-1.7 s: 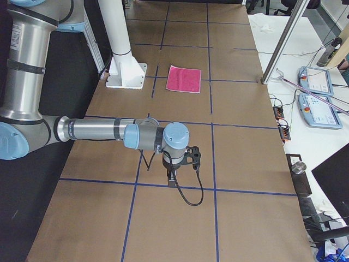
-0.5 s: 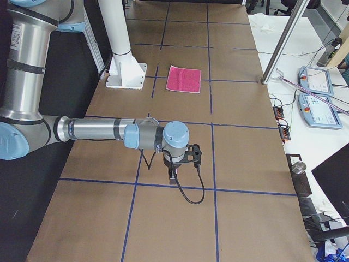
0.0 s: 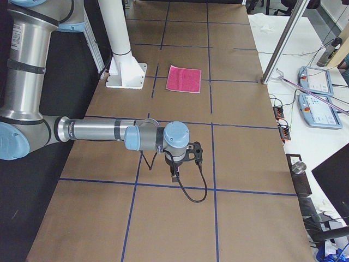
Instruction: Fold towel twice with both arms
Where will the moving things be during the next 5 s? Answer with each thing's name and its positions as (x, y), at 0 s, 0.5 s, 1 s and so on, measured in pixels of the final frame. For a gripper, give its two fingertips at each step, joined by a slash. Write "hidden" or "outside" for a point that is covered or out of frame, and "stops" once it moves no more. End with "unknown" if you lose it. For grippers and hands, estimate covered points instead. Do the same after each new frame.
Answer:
robot's left gripper: outside outside outside/(194, 3) (195, 12)/(194, 16) (187, 35)/(189, 40) (180, 49)/(182, 53) (179, 49)/(181, 54) (179, 49)/(181, 54) (179, 48)/(181, 53) (177, 50)/(180, 55) (173, 57)/(176, 62)
robot's right gripper: (173, 159)/(174, 178) (177, 144)/(179, 161) (184, 111)/(183, 126) (179, 91)/(176, 103) (171, 80)/(166, 90) (170, 80)/(164, 89) (170, 85)/(166, 91) (168, 86)/(164, 91) (167, 88)/(165, 90) (166, 87)/(166, 87) (166, 85)/(166, 85)

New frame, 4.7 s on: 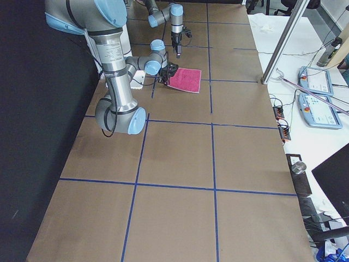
robot's left gripper: (175, 52)/(178, 57) (171, 59)/(175, 65) (170, 64)/(172, 68) (169, 66)/(170, 68) (169, 67)/(170, 68) (170, 67)/(170, 67) (168, 65)/(168, 65) (168, 64)/(168, 65) (179, 64)/(179, 64) (189, 67)/(189, 67) (192, 67)/(192, 67)
robot's right gripper: (166, 86)/(166, 86) (166, 84)/(166, 84) (167, 85)/(167, 85) (167, 85)/(167, 85) (167, 85)/(167, 85) (167, 85)/(167, 85) (166, 84)/(166, 84) (167, 82)/(167, 82) (181, 81)/(181, 81) (192, 84)/(192, 84) (195, 86)/(195, 86)

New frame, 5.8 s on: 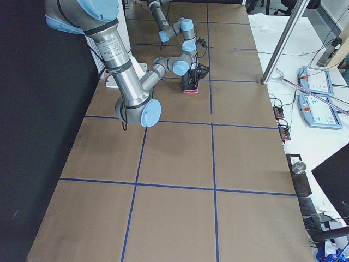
robot's left gripper: (195, 69)/(195, 69) (195, 67)/(196, 69) (196, 65)/(198, 68) (197, 64)/(200, 66) (194, 65)/(197, 68) (185, 67)/(188, 70) (182, 67)/(185, 70) (182, 69)/(184, 71) (182, 70)/(183, 71) (183, 70)/(183, 70) (187, 69)/(187, 69)
robot's right gripper: (196, 88)/(196, 88) (197, 86)/(194, 90) (191, 83)/(187, 89) (187, 86)/(182, 92) (188, 85)/(182, 91) (194, 82)/(187, 91) (195, 83)/(187, 91) (195, 83)/(187, 92) (195, 83)/(187, 92) (195, 84)/(187, 93) (196, 87)/(188, 96)

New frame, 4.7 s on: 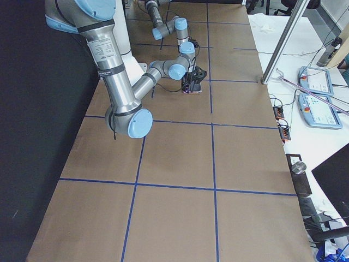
pink and grey towel: (192, 81) (192, 81) (193, 82) hidden hidden hidden hidden hidden hidden (192, 89) (192, 89)
robot's left gripper: (184, 69)/(184, 69) (188, 70)/(188, 70) (188, 79)/(188, 79) (188, 87)/(189, 87) (190, 88)/(191, 90) (192, 76)/(195, 80) (197, 63)/(198, 68) (201, 47)/(200, 52) (206, 31)/(203, 36) (207, 12)/(203, 17) outside/(200, 1)
robot's right gripper: (195, 84)/(187, 93) (196, 90)/(188, 99) (196, 96)/(188, 106) (196, 100)/(188, 110) (195, 101)/(187, 111) (194, 101)/(186, 111) (194, 103)/(186, 113) (195, 108)/(189, 120) (196, 120)/(194, 134) (194, 137)/(195, 154) (186, 154)/(189, 171)

